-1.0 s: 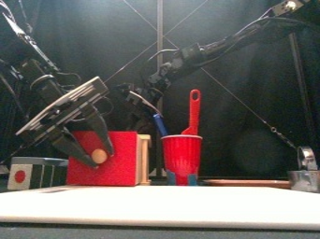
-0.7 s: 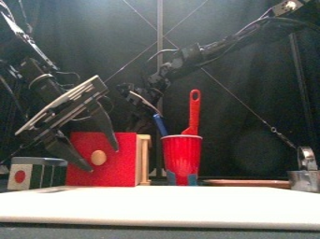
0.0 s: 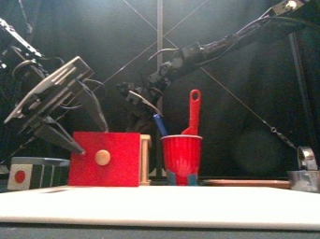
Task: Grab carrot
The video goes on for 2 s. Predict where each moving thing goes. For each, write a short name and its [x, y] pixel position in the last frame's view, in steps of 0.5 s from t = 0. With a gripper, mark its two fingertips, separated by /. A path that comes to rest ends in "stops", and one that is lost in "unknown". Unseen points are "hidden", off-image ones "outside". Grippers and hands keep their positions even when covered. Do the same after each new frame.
robot's left gripper: [84, 153]/[112, 126] [85, 126]/[103, 95] [91, 111]/[101, 81] [94, 112]/[104, 83] [94, 114]/[105, 86]
robot's right gripper: [126, 135]/[126, 135] [128, 99]/[128, 99] [176, 43]/[176, 44] [282, 36]/[282, 40] outside

